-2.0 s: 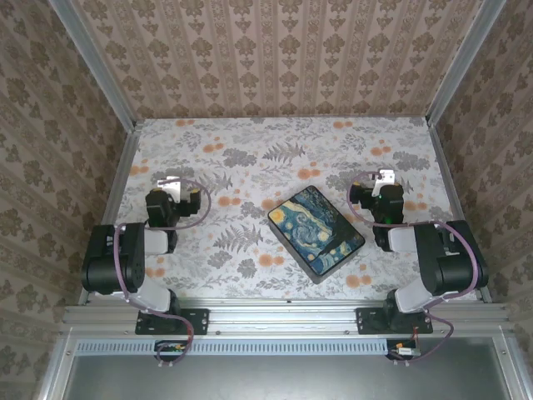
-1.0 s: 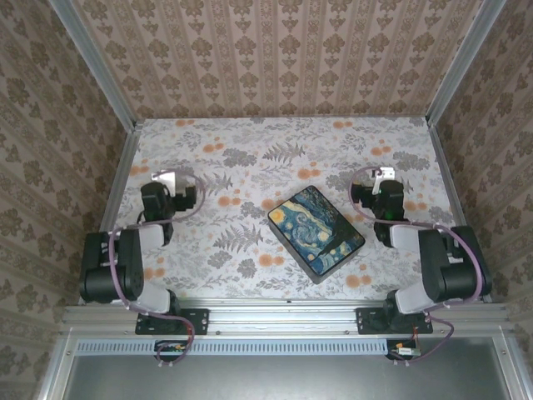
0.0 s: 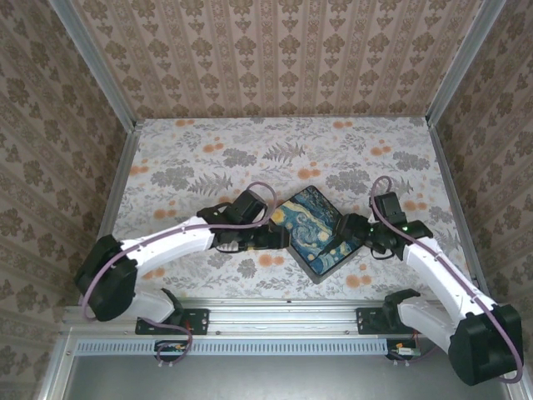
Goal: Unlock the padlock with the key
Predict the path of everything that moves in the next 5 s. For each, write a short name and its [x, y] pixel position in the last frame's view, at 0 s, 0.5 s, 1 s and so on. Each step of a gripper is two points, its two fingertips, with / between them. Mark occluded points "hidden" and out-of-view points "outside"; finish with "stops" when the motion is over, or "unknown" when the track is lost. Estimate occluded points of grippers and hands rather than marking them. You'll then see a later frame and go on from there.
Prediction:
box with Starry Night lid: [316, 234] [291, 233] [263, 224] [263, 224] [263, 213] [260, 204] [258, 201] [260, 201] [261, 201] [263, 199] [271, 193]
robot's left gripper: [261, 244]/[286, 243] [252, 200]/[273, 191] [223, 172]/[248, 166] [217, 214]/[241, 208] [254, 180]/[275, 174] [241, 152]/[263, 145] [211, 223]/[237, 219] [226, 207]/[250, 200] [213, 196]/[239, 191] [227, 218]/[253, 213] [232, 199]/[257, 194]
robot's right gripper: [342, 228]/[365, 239] [305, 236]/[330, 243] [266, 221]/[292, 224] [274, 233]/[298, 235] [263, 243]/[288, 244] [245, 227]/[269, 228] [291, 180]/[316, 184] [278, 172]/[299, 174] [287, 178]/[309, 181] [287, 185]/[307, 189] [299, 187]/[320, 194]

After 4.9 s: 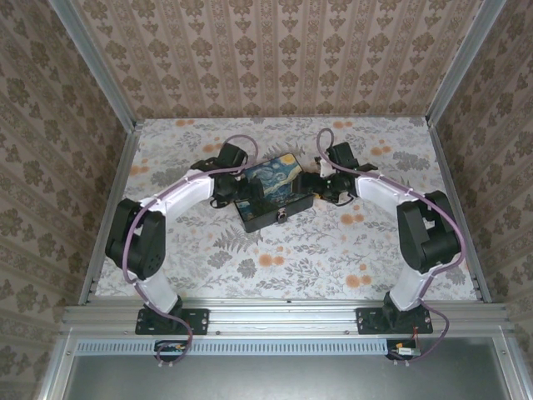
small keys on a ring: hidden [410, 232] [410, 232] [409, 231] [404, 229] [370, 218] [323, 206] [300, 210] [296, 210] [293, 211] [292, 212]
robot's left gripper: [233, 200]/[258, 195] [201, 186]/[230, 182] [202, 201]/[230, 199] [202, 201]/[231, 199] [202, 201]/[230, 199] [217, 204]/[245, 205] [253, 208]/[275, 204] [278, 196]/[288, 194] [285, 203]/[288, 204] [287, 208]/[289, 208] [288, 209]/[290, 209]
robot's right gripper: [294, 190]/[315, 195] [391, 183]/[404, 195] [409, 216]/[418, 226] [405, 225]/[415, 234] [408, 227]/[410, 229] [367, 215]/[368, 216] [323, 203]/[324, 203] [300, 213]/[301, 213] [296, 212]/[297, 212] [293, 215]/[294, 216] [293, 217]/[294, 217]

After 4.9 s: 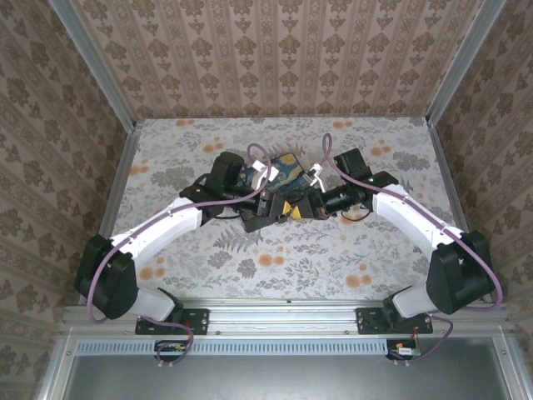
small keys on a ring: [291, 212] [293, 210] [294, 207] [297, 207] [297, 208] [294, 203] [294, 203] [301, 201] [318, 196] [336, 191] [345, 189]
robot's left gripper: [288, 208]/[290, 209] [290, 208]/[290, 208] [290, 205]/[290, 205] [292, 202]/[292, 202] [291, 200]/[291, 200] [291, 198]/[291, 198] [291, 197]/[291, 197] [272, 195]/[280, 193] [261, 231]/[281, 231] [274, 227]/[294, 224] [270, 221]/[287, 217]
robot's right gripper: [293, 216]/[294, 216] [293, 218]/[297, 219] [298, 199]/[302, 199] [293, 200]/[296, 200] [295, 203]/[296, 204] [295, 200]/[296, 201] [296, 200]/[296, 200] [299, 200]/[299, 200] [327, 194]/[327, 194] [337, 187]/[337, 187] [346, 185]/[346, 185]

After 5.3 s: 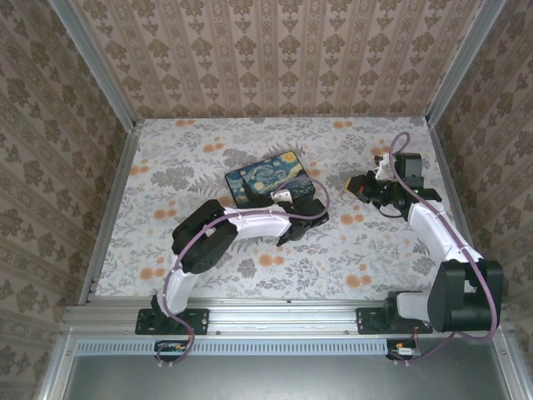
box with Starry Night lid: [271, 191] [271, 190] [271, 188] [270, 188] [270, 186] [273, 188] [281, 187] [286, 188] [289, 185] [291, 181] [285, 172]
small metal padlock: hidden hidden hidden hidden hidden [279, 204] [284, 198] [288, 193] [288, 185] [297, 174] [289, 156]
small keys on a ring: [344, 190] [342, 191] [341, 193] [340, 193] [328, 214] [310, 220] [305, 220] [306, 211] [301, 205] [318, 204] [329, 199]
robot's left gripper: [272, 221]/[288, 217] [274, 219]/[290, 213] [277, 217]/[286, 213] [277, 217]/[283, 214] [275, 209]/[281, 205] [278, 207]/[283, 202] [282, 200]/[287, 195] [288, 197]/[291, 191] [289, 190]/[291, 185] [279, 171]/[282, 167] [276, 147]/[288, 158]
robot's right gripper: [345, 186]/[345, 186] [343, 187]/[343, 187] [341, 188]/[341, 188] [340, 192]/[340, 192] [329, 214]/[329, 214] [313, 217]/[313, 217] [308, 217]/[308, 217] [309, 209]/[309, 209] [305, 204]/[305, 204] [321, 199]/[321, 199] [331, 191]/[331, 191]

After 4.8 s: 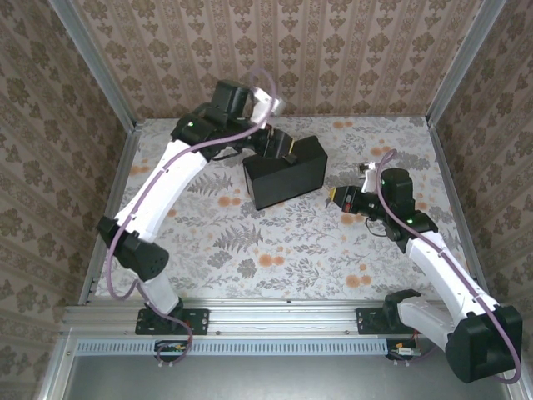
box with Starry Night lid: [286, 173] [285, 171] [285, 171] [283, 184] [277, 209] stops
small metal padlock: [289, 157] [288, 155] [288, 155] [288, 169] [282, 197] [282, 197] [281, 197] [283, 197] [286, 197] [287, 194] [287, 192]
small keys on a ring: [329, 199] [329, 198] [327, 201] [327, 202] [325, 203] [321, 209] [320, 213] [317, 216] [313, 212] [308, 198] [306, 201]
robot's left gripper: [280, 139]/[292, 145] [252, 138]/[269, 146] [262, 141]/[276, 150] [273, 165]/[277, 170] [259, 179]/[268, 189] [283, 178]/[279, 202] [288, 185]/[281, 207] [290, 190]/[284, 208] [292, 194]/[289, 205] [291, 195]/[288, 202] [291, 189]/[290, 197]
robot's right gripper: [331, 193]/[331, 193] [330, 195]/[330, 195] [330, 197]/[330, 197] [330, 199]/[330, 199] [328, 200]/[328, 200] [325, 207]/[325, 207] [323, 211]/[323, 211] [322, 214]/[322, 214] [316, 216]/[316, 216] [311, 196]/[311, 196] [306, 198]/[306, 198]

